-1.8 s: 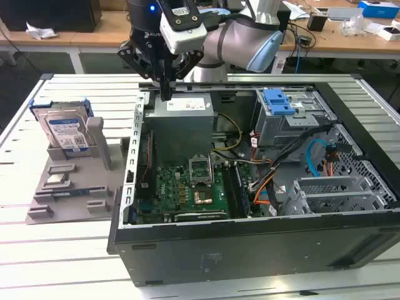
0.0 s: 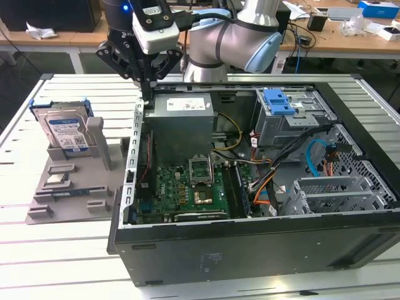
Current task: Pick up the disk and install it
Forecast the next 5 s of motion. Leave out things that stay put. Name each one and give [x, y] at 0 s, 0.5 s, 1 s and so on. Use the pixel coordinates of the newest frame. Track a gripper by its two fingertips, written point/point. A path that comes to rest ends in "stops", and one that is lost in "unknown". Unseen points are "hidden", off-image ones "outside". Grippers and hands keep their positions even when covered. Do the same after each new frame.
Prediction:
gripper: [146, 97]/[146, 97] [133, 97]/[133, 97] [125, 97]/[125, 97] [118, 97]/[118, 97] [110, 98]/[109, 98] [99, 98]/[98, 98] [85, 98]/[85, 98] [70, 98]/[69, 98] [56, 99]/[55, 99] [44, 99]/[44, 99] [34, 100]/[34, 100]

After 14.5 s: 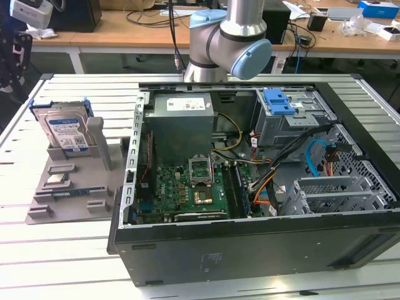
gripper: [20, 100]/[20, 100] [19, 100]/[19, 100] [19, 100]/[19, 100] [18, 100]/[18, 100] [18, 100]/[18, 100] [22, 94]/[14, 106] [26, 90]/[16, 103] [32, 91]/[23, 104] [39, 93]/[32, 105] [47, 97]/[41, 109] [52, 99]/[47, 111]

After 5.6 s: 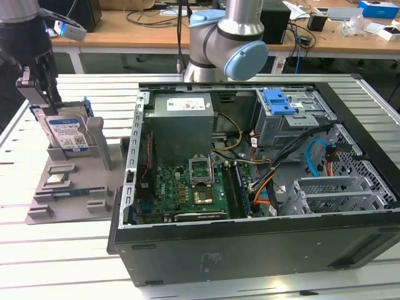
gripper: [56, 102]/[52, 114] [58, 107]/[54, 119] [61, 112]/[57, 123] [61, 113]/[58, 125] stops

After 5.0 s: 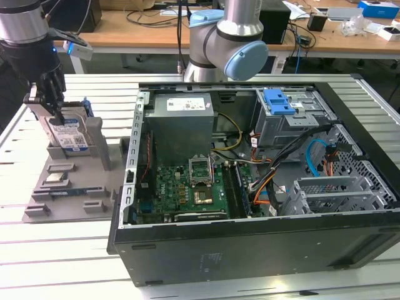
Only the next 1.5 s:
hard disk in blue caddy: [66, 129] [65, 127] [62, 123] [59, 118]
gripper: [62, 115]/[58, 123] [61, 112]/[57, 121] [58, 107]/[54, 115] [56, 102]/[51, 110]

